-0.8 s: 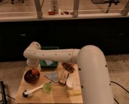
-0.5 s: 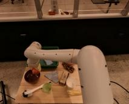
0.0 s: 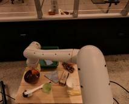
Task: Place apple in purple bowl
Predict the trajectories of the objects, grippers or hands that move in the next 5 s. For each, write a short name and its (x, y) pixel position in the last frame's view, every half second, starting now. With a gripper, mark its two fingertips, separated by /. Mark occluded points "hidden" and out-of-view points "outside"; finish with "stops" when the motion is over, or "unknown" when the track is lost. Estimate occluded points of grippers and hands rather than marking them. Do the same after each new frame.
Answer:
red apple: (35, 71) (33, 73) (31, 73) (30, 73) (32, 76) (30, 79) stops
robot's right gripper: (32, 71)/(31, 71) (30, 72)/(29, 72) (32, 74)/(24, 73) (36, 74)/(21, 71) (36, 74)/(21, 71) (36, 73)/(21, 71) stops

